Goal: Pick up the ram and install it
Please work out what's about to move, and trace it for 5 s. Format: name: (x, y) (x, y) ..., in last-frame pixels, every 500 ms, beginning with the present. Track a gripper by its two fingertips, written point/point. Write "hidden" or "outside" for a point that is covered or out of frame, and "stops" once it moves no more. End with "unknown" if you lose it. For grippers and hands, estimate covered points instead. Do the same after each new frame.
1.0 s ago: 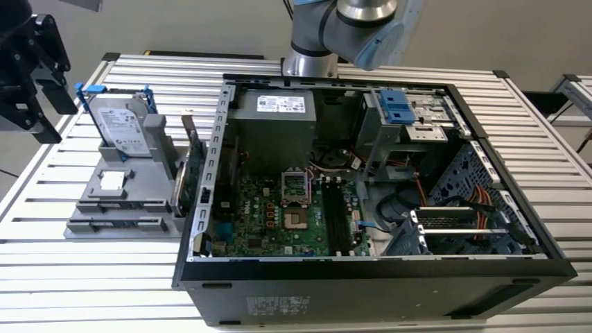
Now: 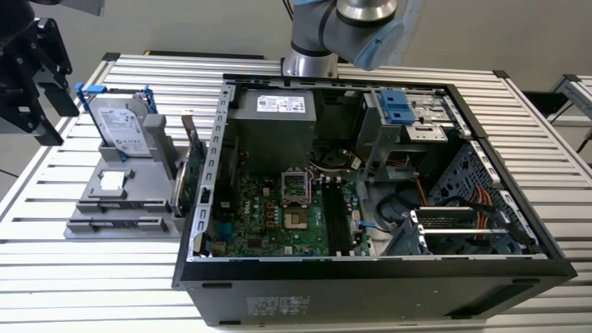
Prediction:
gripper: (63, 128)/(63, 128) (64, 129)/(64, 129) (65, 131)/(65, 131) (66, 132)/(66, 132) (67, 134)/(67, 134) (68, 135)/(68, 135) (68, 137)/(68, 137) (69, 139)/(69, 139) (70, 141)/(70, 141) (70, 143)/(70, 143) (70, 146)/(70, 146)

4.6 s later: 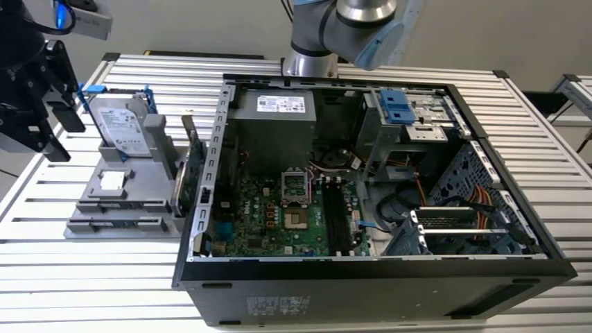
gripper: (70, 144)/(70, 144) (70, 147)/(70, 147) (71, 148)/(71, 148) (72, 150)/(72, 150) (72, 153)/(72, 153) (72, 155)/(72, 155) (73, 157)/(73, 157) (74, 158)/(74, 158) (75, 160)/(75, 160) stops

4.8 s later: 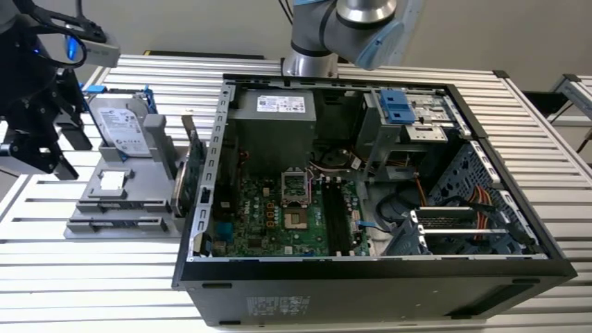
gripper: (77, 162)/(77, 162) (78, 164)/(78, 164) (79, 166)/(79, 166) (81, 167)/(81, 167) (82, 169)/(82, 169) (84, 170)/(84, 170) (86, 171)/(86, 171) (88, 173)/(88, 173) stops

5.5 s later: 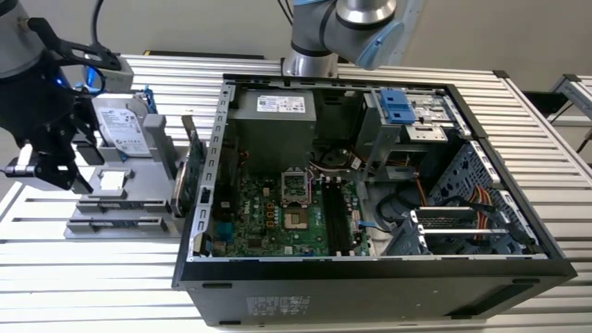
gripper: (91, 177)/(91, 177) (91, 178)/(91, 178) (92, 180)/(92, 180) (93, 180)/(93, 180) (94, 182)/(94, 182) (94, 183)/(94, 183) (95, 184)/(95, 184) (96, 186)/(96, 186) stops

